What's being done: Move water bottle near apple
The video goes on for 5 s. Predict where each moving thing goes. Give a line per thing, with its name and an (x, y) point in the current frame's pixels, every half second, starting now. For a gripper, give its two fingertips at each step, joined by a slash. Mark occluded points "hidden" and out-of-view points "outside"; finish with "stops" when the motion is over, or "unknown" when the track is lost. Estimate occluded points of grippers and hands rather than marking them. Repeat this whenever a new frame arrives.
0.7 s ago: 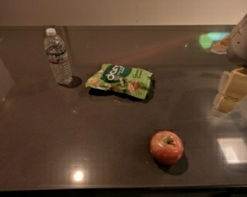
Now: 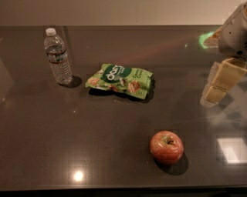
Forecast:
robot gripper: (205, 104)/(205, 44) (182, 87)/(188, 34) (158, 74)/(170, 28) (133, 64)/(152, 25) (112, 60)/(135, 25) (94, 58)/(118, 26) (78, 58)/(103, 27) (61, 57)/(88, 28) (50, 59)/(76, 30) (44, 62)/(69, 32) (45, 59)/(62, 38)

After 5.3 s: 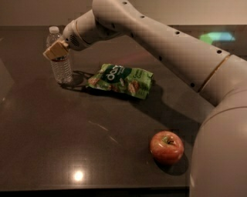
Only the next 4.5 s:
clear plastic water bottle: (59, 57) (63, 55) (69, 55) (89, 63) (110, 71) (128, 78) (143, 86) (151, 93) (156, 98) (156, 99)
robot gripper: (46, 55)/(55, 43) (50, 53)/(58, 42) (56, 53)/(64, 42) (76, 62)/(83, 48) (97, 70)/(103, 54) (116, 78)/(121, 61) (131, 85)/(135, 68) (139, 92)/(144, 75) (144, 97)/(149, 80) (145, 97)/(150, 82)

